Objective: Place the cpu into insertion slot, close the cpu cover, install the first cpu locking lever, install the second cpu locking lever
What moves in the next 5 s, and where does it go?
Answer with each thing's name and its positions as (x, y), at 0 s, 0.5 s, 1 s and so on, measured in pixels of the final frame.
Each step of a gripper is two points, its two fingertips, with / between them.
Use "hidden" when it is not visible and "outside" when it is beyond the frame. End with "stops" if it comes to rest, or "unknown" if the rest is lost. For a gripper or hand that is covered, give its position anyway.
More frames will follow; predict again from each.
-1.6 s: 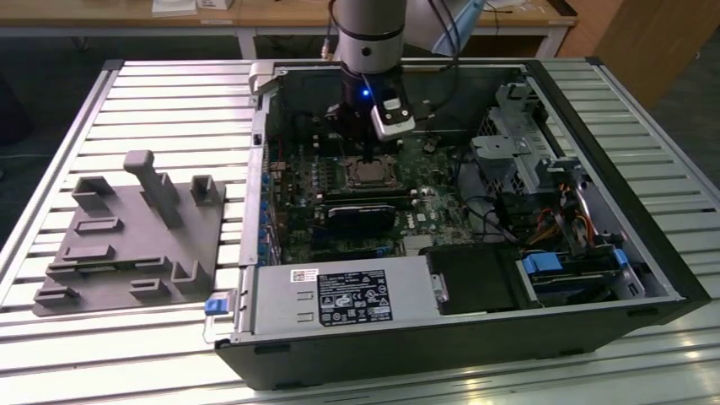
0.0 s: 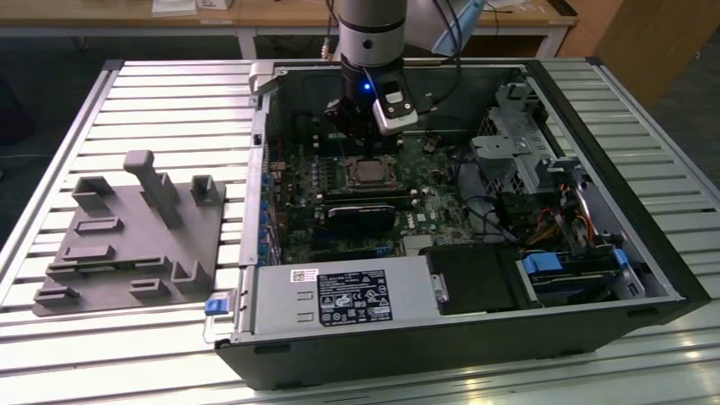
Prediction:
gripper: (369, 161)/(369, 160) (369, 161)/(369, 160) (370, 159)/(369, 159) (370, 157)/(370, 157) (368, 157)/(367, 157) (359, 158)/(359, 158) (351, 158)/(350, 158) (342, 159)/(342, 159) (334, 159)/(333, 159) (331, 156)/(331, 156) (330, 151)/(330, 151)

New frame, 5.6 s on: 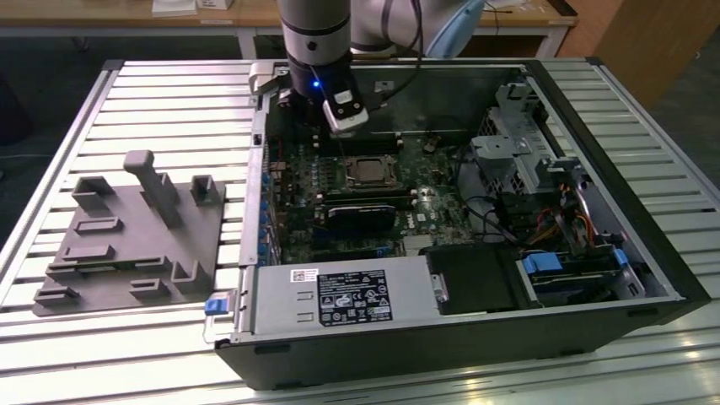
first metal cpu locking lever: (339, 144) (339, 144) (339, 144) (342, 143) (348, 142) (352, 143) (356, 145) (360, 147) stops
gripper: (329, 146)/(328, 146) (328, 140)/(327, 140) (328, 139)/(327, 139) (333, 139)/(333, 139) (344, 138)/(344, 138) (356, 138)/(356, 138) (361, 138)/(360, 138) (363, 139)/(362, 139) (366, 140)/(366, 140) (367, 143)/(367, 143) (369, 145)/(368, 145)

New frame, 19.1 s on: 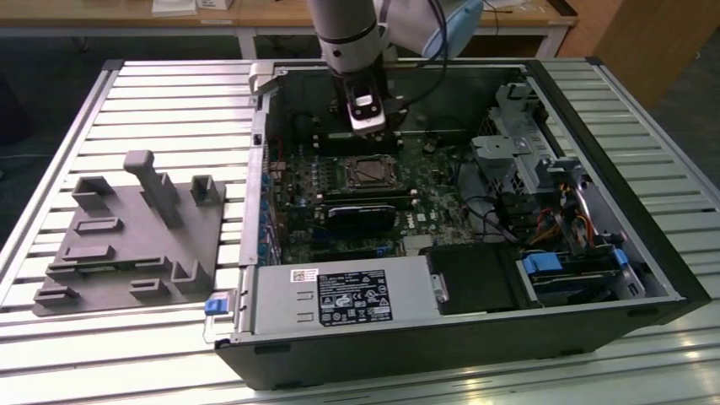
gripper: (375, 152)/(375, 152) (376, 150)/(375, 150) (375, 150)/(375, 150) (370, 153)/(369, 153) (365, 156)/(364, 156) (364, 161)/(364, 160) (365, 167)/(365, 167) (366, 171)/(366, 170) stops

